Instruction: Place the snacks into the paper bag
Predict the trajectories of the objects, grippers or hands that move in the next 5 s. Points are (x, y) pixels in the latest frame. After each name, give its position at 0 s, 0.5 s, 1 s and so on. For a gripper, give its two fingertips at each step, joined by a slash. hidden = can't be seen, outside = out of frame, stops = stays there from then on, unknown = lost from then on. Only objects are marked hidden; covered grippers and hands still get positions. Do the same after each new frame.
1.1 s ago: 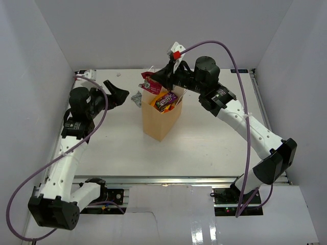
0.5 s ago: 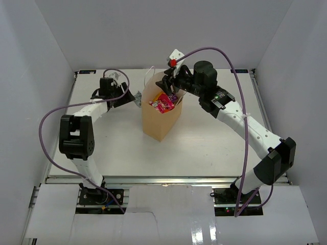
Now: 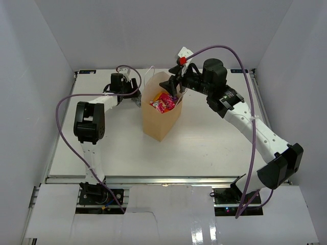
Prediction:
silver snack packet: (137, 99) (138, 101) (135, 105) (126, 94) (123, 87) (121, 89) (122, 90) (135, 84) (167, 80) (173, 99) (172, 100)
robot's left gripper: (130, 94)/(140, 93) (133, 96)/(141, 95) (131, 105)/(131, 105) (120, 91)/(120, 91) (117, 80)/(117, 80) (116, 85)/(116, 85) (114, 87)/(114, 87) (106, 85)/(118, 83) (102, 99)/(117, 97) (102, 106)/(117, 104) (105, 110)/(119, 108)
robot's right gripper: (160, 83)/(169, 70) (163, 82)/(172, 70) (163, 76)/(172, 64) (155, 91)/(159, 74) (136, 98)/(143, 83) (123, 96)/(132, 87) (120, 96)/(121, 95) (136, 84)/(136, 83) (166, 82)/(166, 81) (165, 79)/(178, 63) (213, 93)/(232, 85)

